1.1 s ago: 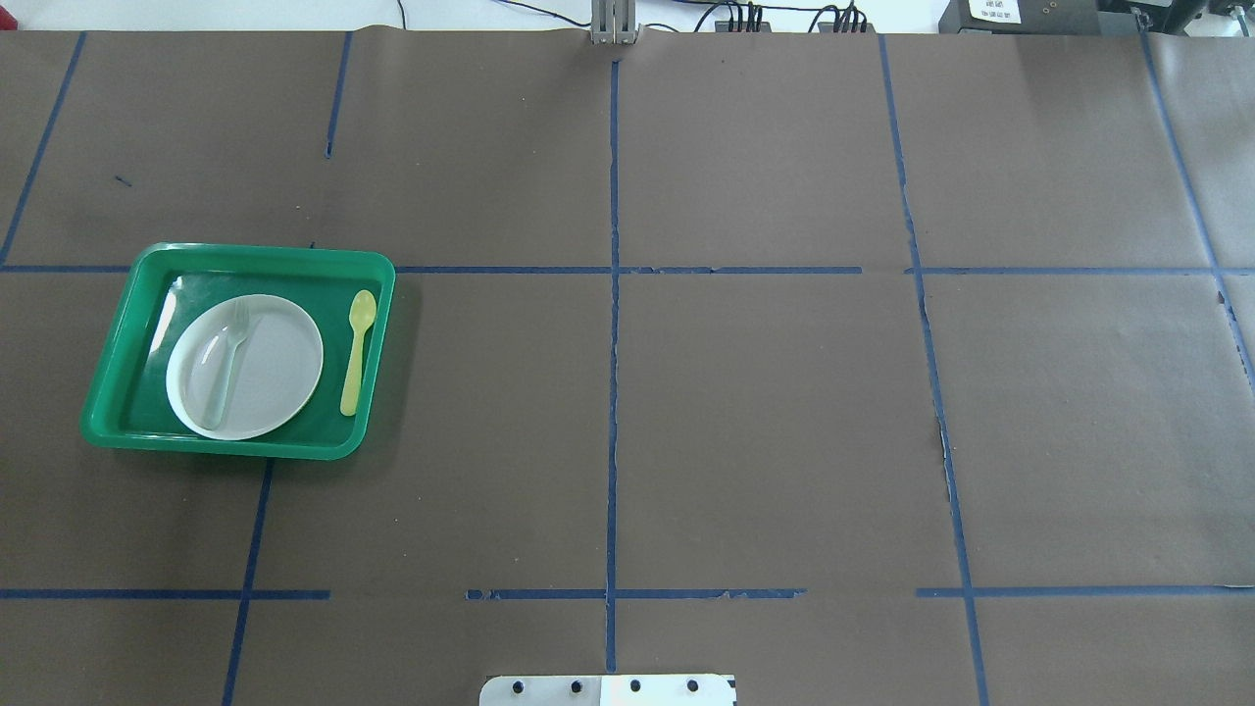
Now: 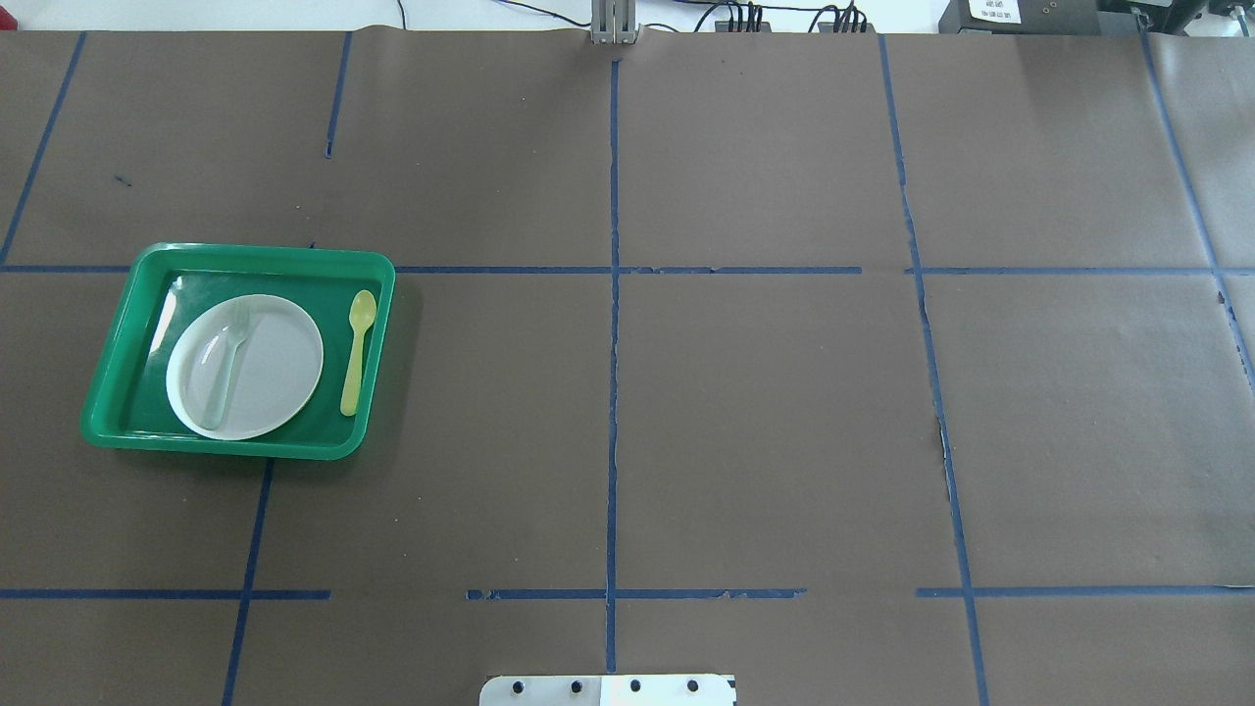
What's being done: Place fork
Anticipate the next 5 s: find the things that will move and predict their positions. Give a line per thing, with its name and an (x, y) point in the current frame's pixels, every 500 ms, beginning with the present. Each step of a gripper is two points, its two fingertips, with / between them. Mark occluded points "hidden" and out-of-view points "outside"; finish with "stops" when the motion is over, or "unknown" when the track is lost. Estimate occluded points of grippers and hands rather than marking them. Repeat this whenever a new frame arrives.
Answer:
pale green plastic fork: (227, 367) (227, 367) (227, 367) (227, 367) (227, 367) (227, 367) (227, 367) (224, 367) (224, 364) (225, 360) (181, 351)
robot's left gripper: outside (22, 281)/(98, 285) (136, 288)/(210, 297) (168, 308)/(239, 316) (188, 332)/(259, 337) (193, 342)/(258, 345) (199, 351)/(255, 353) (206, 354)/(253, 356) (227, 356)/(238, 356) (229, 349)/(241, 350) (187, 340)/(198, 342)

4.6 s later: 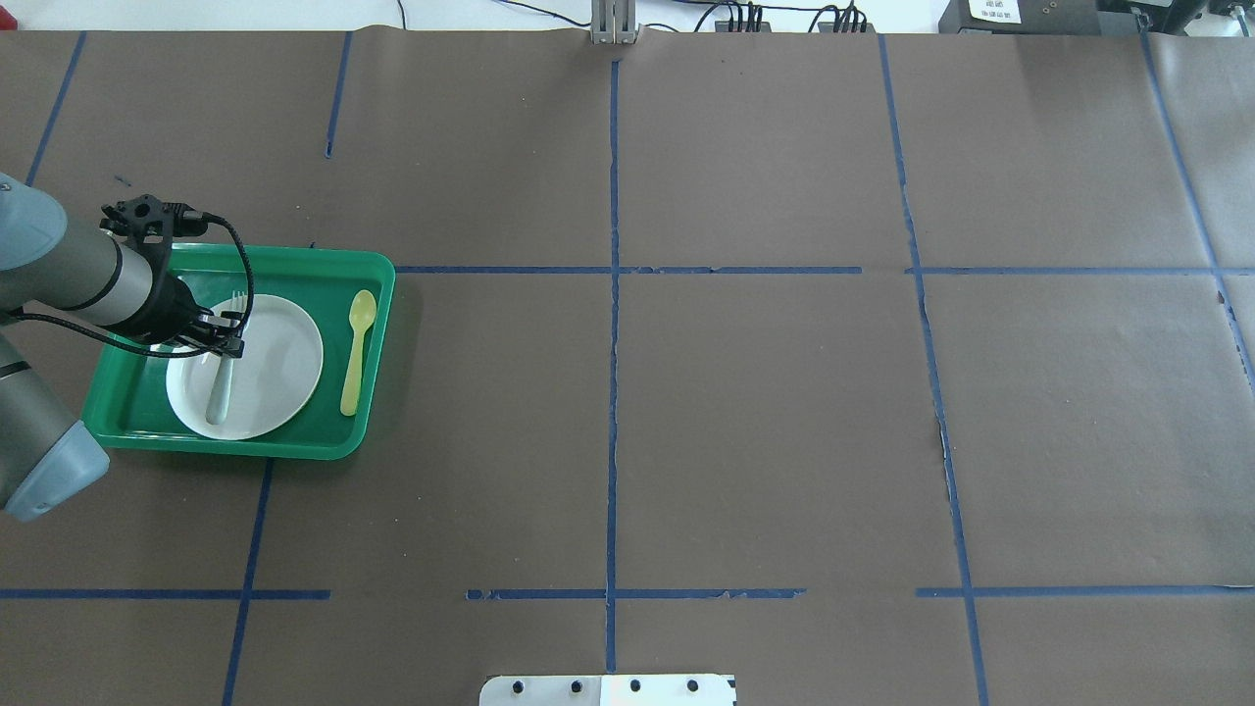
pale green plastic fork: (226, 359) (171, 349) (140, 348) (139, 355) (151, 355) stops
robot's left gripper: (227, 348)/(238, 349) (173, 337)/(184, 338) (138, 337)/(149, 339) (136, 343)/(147, 344) (112, 328)/(167, 335) (24, 237)/(96, 255) outside outside outside outside outside

